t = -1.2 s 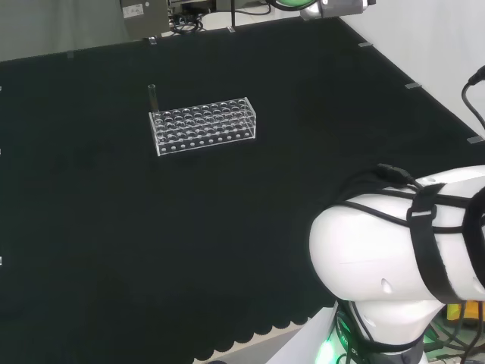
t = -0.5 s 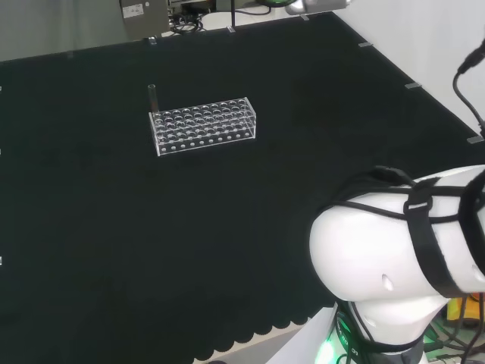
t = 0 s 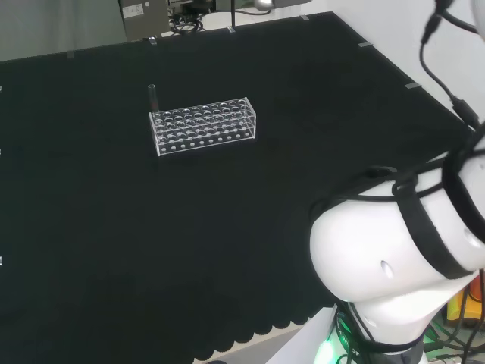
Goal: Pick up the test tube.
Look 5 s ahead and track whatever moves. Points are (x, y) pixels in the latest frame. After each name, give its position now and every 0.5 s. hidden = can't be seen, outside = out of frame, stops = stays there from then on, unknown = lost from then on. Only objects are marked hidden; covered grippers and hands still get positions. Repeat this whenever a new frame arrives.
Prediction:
robot's hand: outside outside outside (142, 16) (137, 45) (140, 65) (145, 83) (146, 96) (151, 104) (145, 101) (136, 99)

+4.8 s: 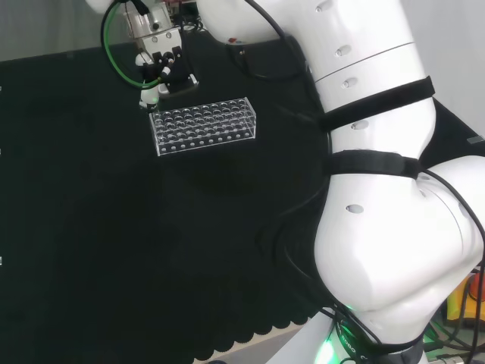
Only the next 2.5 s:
clear glass test tube: (155, 108) (154, 109) (151, 105) (155, 113) (152, 97) (156, 67)
robot's hand: (146, 101) (137, 103) (132, 91) (148, 106) (143, 80) (145, 53)

